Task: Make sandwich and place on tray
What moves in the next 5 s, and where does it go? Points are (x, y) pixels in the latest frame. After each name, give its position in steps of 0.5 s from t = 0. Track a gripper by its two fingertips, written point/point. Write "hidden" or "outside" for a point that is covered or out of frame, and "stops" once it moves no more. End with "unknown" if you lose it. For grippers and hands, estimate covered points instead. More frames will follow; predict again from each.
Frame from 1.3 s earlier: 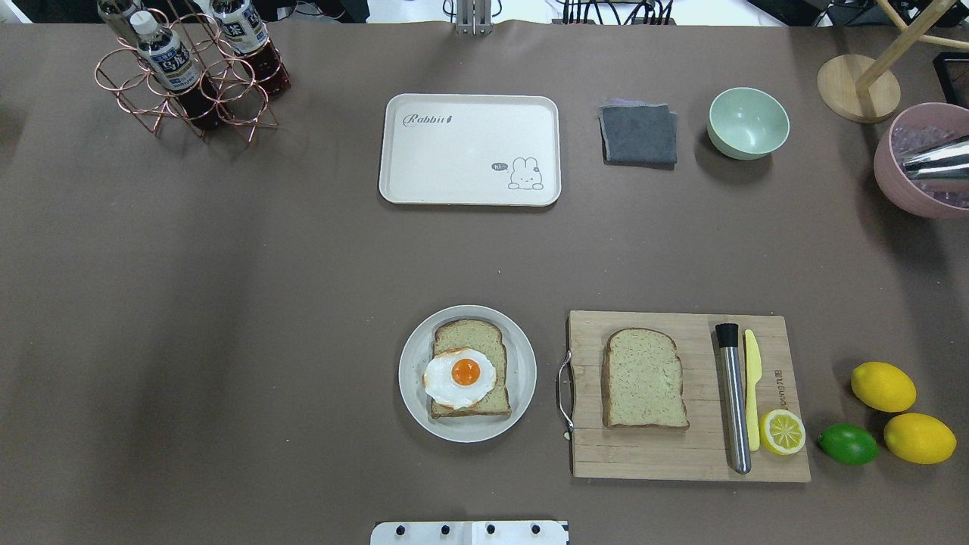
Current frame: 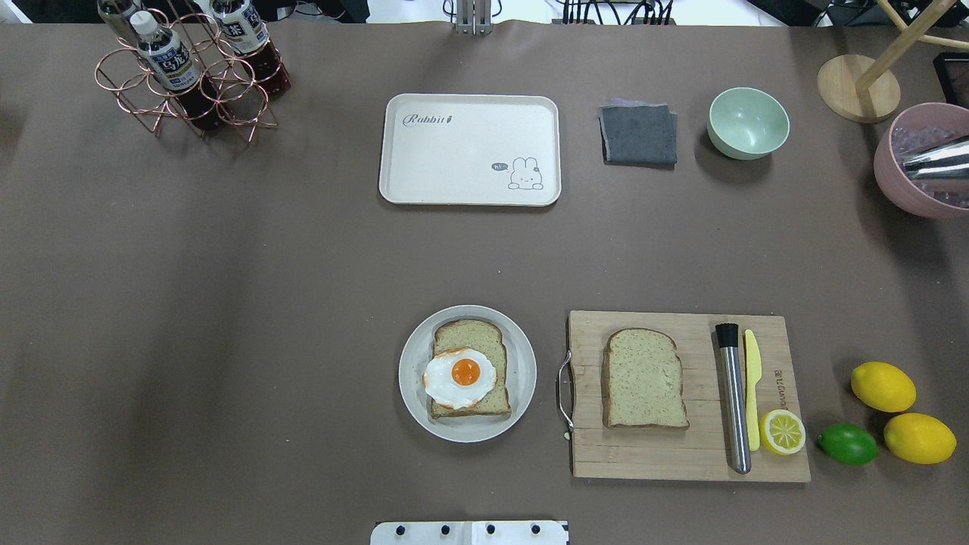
robot's left gripper: outside outside outside outside outside outside outside outside (22, 174)/(75, 162) (67, 181)/(121, 170) (84, 180)/(138, 168)
robot's right gripper: outside outside outside outside outside outside outside outside (870, 195)/(925, 196) (746, 256)/(797, 256) (670, 318)/(722, 319)

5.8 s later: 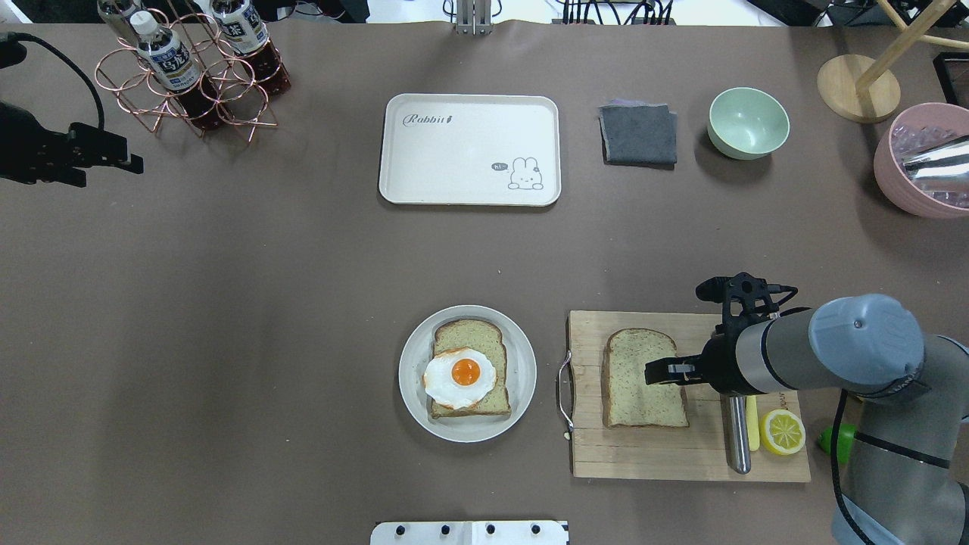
plain bread slice: (645, 378) (645, 378) (644, 376) (643, 372) (624, 361) (561, 347) (501, 349) (473, 356) (469, 363) stops
robot's right gripper: (648, 376)/(690, 376) (654, 390)/(694, 388) (658, 393)/(680, 392) (663, 384)/(668, 384) (647, 373)/(652, 373) (580, 353)/(583, 353) (525, 359)/(529, 359) (495, 363)/(499, 363) (491, 371)/(495, 370) (477, 368)/(508, 367) (481, 325)/(539, 329)

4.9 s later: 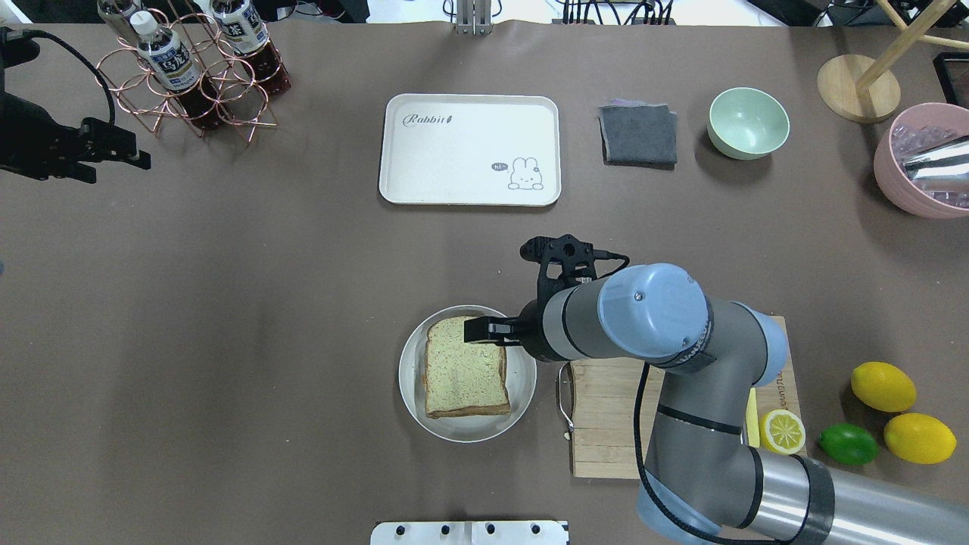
robot's left gripper: (96, 175)/(147, 163) (145, 184)/(195, 166) (240, 222)/(289, 204) (263, 257)/(313, 242) (281, 285)/(330, 270) (328, 332)/(376, 320) (362, 354)/(402, 345) (386, 374)/(418, 369) (392, 382)/(415, 379) stops
robot's right gripper: (475, 337)/(531, 340) (528, 268)/(588, 281) (579, 242)/(638, 260) (607, 218)/(665, 240) (612, 207)/(670, 231) (615, 197)/(673, 222) (620, 196)/(677, 221) (624, 192)/(681, 218) (626, 192)/(683, 218) stops

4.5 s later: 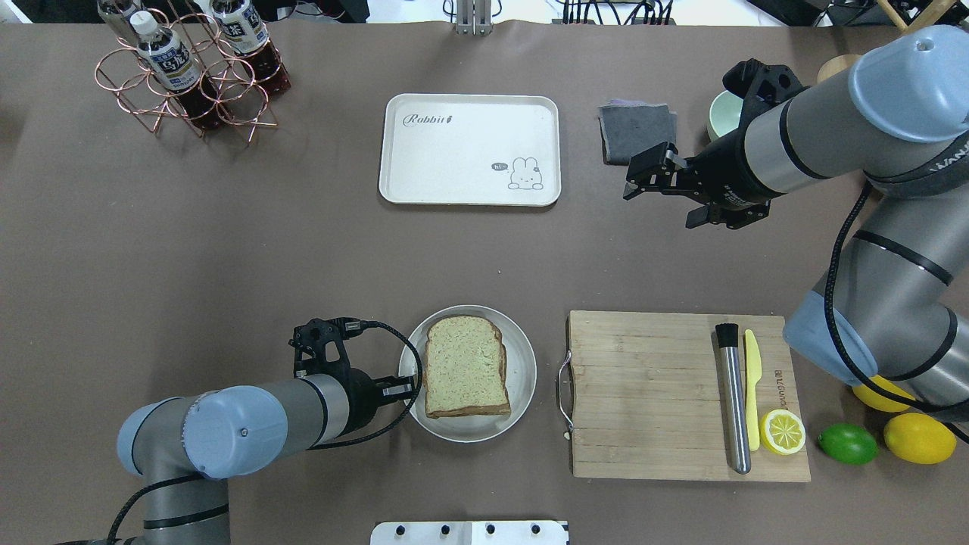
plain bread slice: (465, 366) (468, 366) (471, 366) (465, 301) (462, 233) (470, 186) (479, 140) (481, 129) (481, 129) (477, 128) (470, 130)
round white plate: (468, 374) (471, 375) (474, 375) (469, 311) (466, 245) (473, 196) (480, 148) (481, 136) (481, 136) (478, 135) (472, 138)
bread slice: (469, 369) (472, 370) (474, 371) (469, 309) (466, 245) (475, 198) (484, 152) (486, 141) (486, 141) (483, 141) (477, 143)
robot's left gripper: (393, 383)/(415, 380) (396, 384)/(413, 382) (409, 378)/(411, 378) (397, 340)/(399, 339) (406, 261)/(407, 260) (434, 206)/(435, 205) (437, 169)/(438, 168) (422, 164)/(424, 163) (428, 166)/(429, 165) (431, 167)/(432, 166) (422, 163)/(423, 162)

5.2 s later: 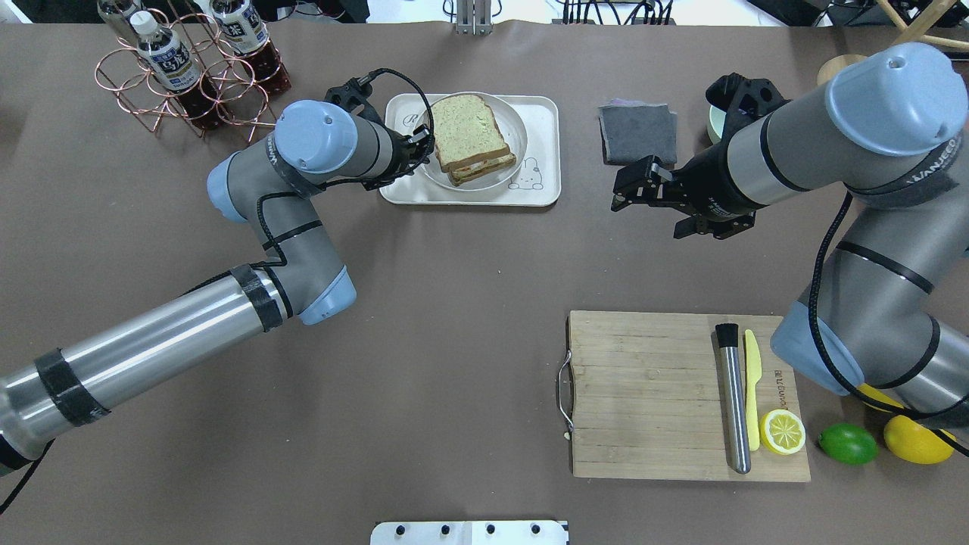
robot's left gripper: (415, 165)/(421, 161) (388, 174)/(428, 144) (332, 175)/(375, 142) (247, 183)/(296, 156) (85, 160)/(147, 148) outside outside outside outside outside outside
robot's right gripper: (616, 206)/(674, 230) (622, 198)/(679, 224) (659, 182)/(719, 205) (755, 184)/(823, 190) (901, 196)/outside outside outside outside stops

